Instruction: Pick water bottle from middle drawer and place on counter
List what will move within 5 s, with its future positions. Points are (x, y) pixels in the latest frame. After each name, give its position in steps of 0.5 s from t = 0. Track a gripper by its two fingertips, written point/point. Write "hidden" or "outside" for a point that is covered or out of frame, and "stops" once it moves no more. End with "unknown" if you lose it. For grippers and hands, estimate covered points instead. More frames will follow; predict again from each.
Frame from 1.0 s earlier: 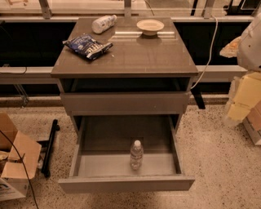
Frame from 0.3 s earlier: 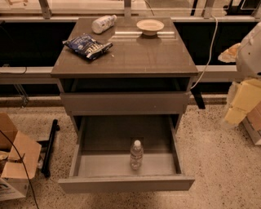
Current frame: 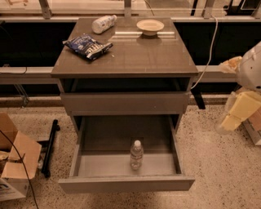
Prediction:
robot gripper: (221, 131)/(219, 67) (205, 137)/(206, 82) (201, 142)/(204, 88) (182, 150)/(185, 103) (175, 154)/(177, 110) (168, 158)/(173, 117) (155, 160)/(164, 123) (150, 163)/(161, 130) (145, 164)/(157, 132) (137, 163)/(151, 133) (131, 162)/(145, 136)

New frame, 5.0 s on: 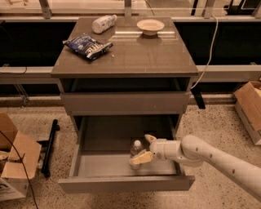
clear water bottle: (137, 155) (136, 155) (138, 151) (144, 143) (157, 127) (167, 81) (171, 63) (173, 55) (176, 38) (169, 42) (164, 47)
robot gripper: (131, 162)/(145, 136) (126, 157)/(135, 140) (128, 151)/(135, 140) (134, 142)/(141, 131) (146, 127)/(153, 114) (153, 81)/(162, 66) (156, 63)/(165, 47) (157, 56)/(165, 40) (159, 42)/(164, 25) (154, 47)/(159, 30) (149, 52)/(155, 35)

